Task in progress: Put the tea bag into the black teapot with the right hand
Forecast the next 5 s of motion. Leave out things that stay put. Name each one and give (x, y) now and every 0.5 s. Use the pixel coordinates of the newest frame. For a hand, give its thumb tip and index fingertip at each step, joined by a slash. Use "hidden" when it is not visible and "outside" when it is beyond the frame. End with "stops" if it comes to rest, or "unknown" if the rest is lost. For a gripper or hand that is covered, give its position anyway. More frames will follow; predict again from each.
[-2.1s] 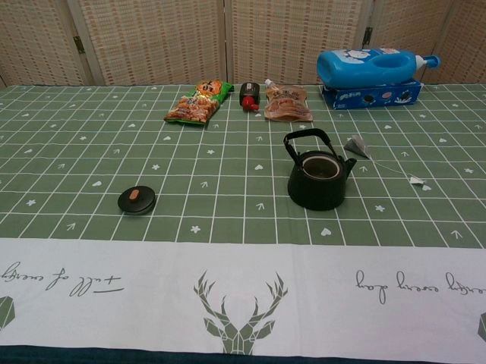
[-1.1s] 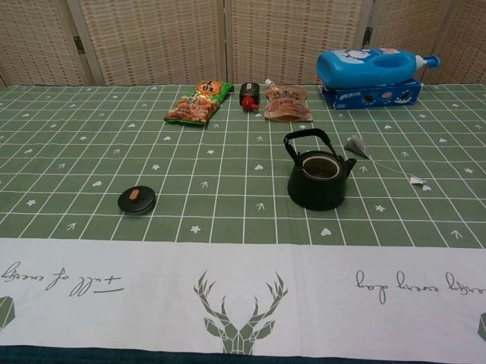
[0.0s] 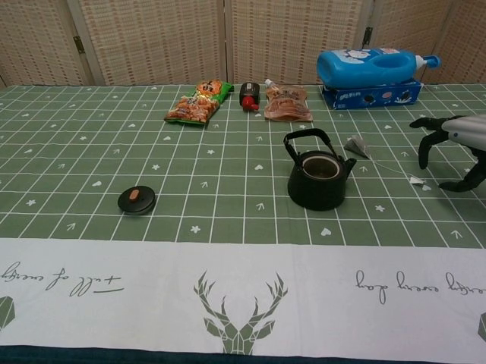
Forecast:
pyramid tea bag with string and tag: (358, 148) (358, 148) (358, 148) (358, 148) (358, 148) (358, 148) (358, 148) (358, 148) (361, 149) (373, 155) (374, 160)
right robot hand: (440, 186)/(423, 168) (428, 188)/(412, 171) (424, 189)/(409, 173) (421, 189)/(408, 174) (418, 187)/(411, 177) (418, 184)/(416, 178) (419, 183)/(421, 178) (422, 178)/(423, 173) (419, 151)/(421, 146) (415, 105)/(418, 99) (385, 71)/(389, 66)

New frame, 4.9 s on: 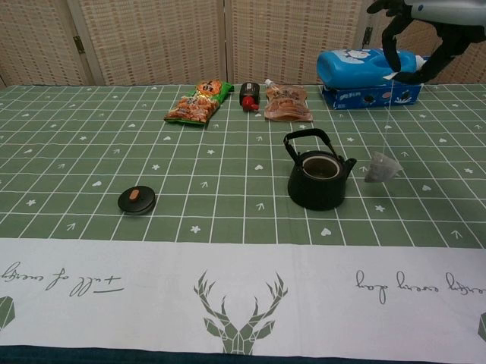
pyramid tea bag with string and tag: (383, 166) (340, 138) (316, 142) (318, 158) (320, 165) (320, 167) stops
right robot hand: (394, 77)/(397, 71) (351, 49)/(355, 43) (328, 57)/(332, 51) (333, 79)/(337, 73) (347, 116)/(350, 110) (377, 153)/(366, 143) (428, 178)/(372, 131) (418, 178)/(364, 140) (375, 186)/(331, 159) (367, 196)/(327, 170) (361, 203)/(325, 177)

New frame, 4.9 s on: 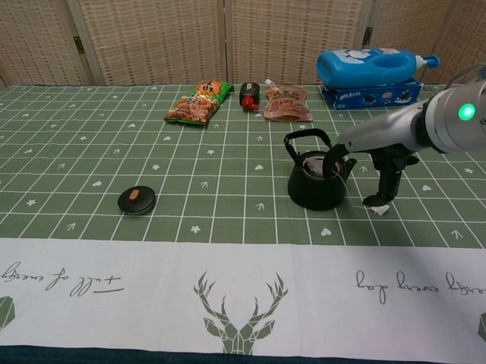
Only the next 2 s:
right robot hand: (363, 202)/(326, 177) (355, 210)/(320, 177) (375, 176)/(333, 149) outside outside

